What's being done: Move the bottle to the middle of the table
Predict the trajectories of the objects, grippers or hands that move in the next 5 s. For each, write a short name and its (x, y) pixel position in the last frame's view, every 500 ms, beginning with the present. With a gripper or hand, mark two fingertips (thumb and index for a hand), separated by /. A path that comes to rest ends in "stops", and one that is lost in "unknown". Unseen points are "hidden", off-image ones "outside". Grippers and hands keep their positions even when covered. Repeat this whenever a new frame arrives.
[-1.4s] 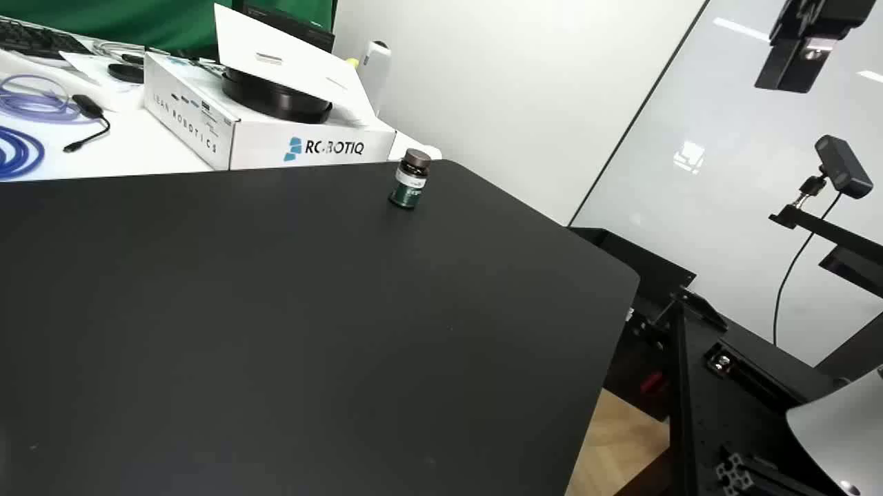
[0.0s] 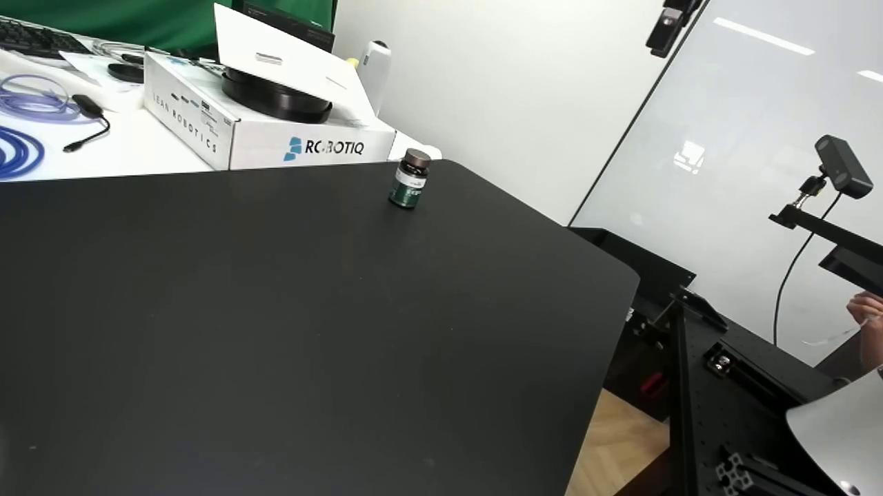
small green-labelled bottle: (410, 179) (410, 179) (410, 179) (410, 179) (410, 179) (410, 179) (410, 179) (410, 179) (410, 179) (412, 176) (422, 161)
human hand: (862, 320)/(848, 307) outside outside outside outside (853, 304)/(842, 302) (837, 304)/(827, 303) (828, 313)/(818, 310) (821, 319)/(812, 316) (817, 321)/(808, 316) outside
gripper: (659, 56)/(656, 50) (588, 24)/(567, 9) (552, 0)/outside (552, 0)/outside (521, 40)/(491, 23) (469, 112)/(438, 105) (453, 131)/(423, 127) (446, 141)/(416, 138) (442, 153)/(412, 151) (434, 160)/(411, 160) (427, 160)/(408, 159)

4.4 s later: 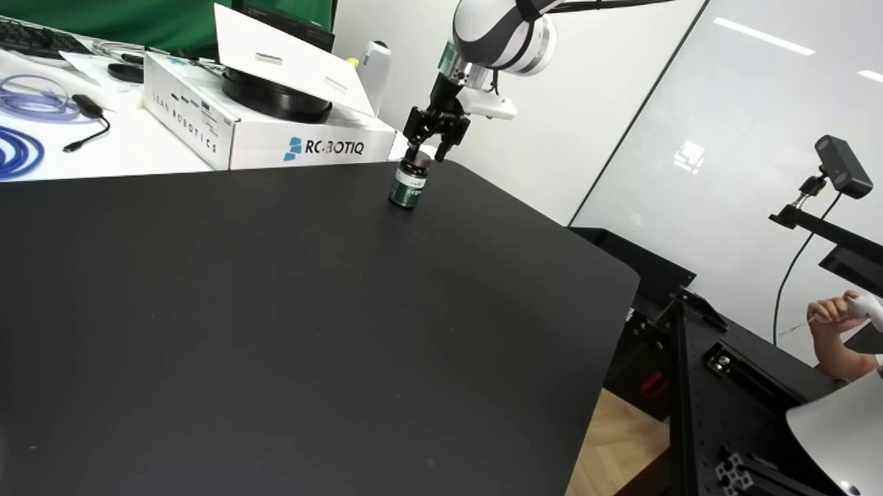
small green-labelled bottle: (410, 179) (420, 164) (430, 149) (450, 137) (488, 132) (518, 135) (515, 172) (512, 209) (506, 237) (499, 245) (498, 246)
gripper: (437, 159)/(411, 159) (428, 159)/(409, 159) (435, 152)/(416, 152) (470, 97)/(451, 95) (516, 74)/(500, 68) (541, 113)/(530, 108) (543, 159)/(533, 160) (534, 187)/(524, 193) (523, 211)/(512, 219) (517, 219)/(503, 228) (525, 219)/(505, 231)

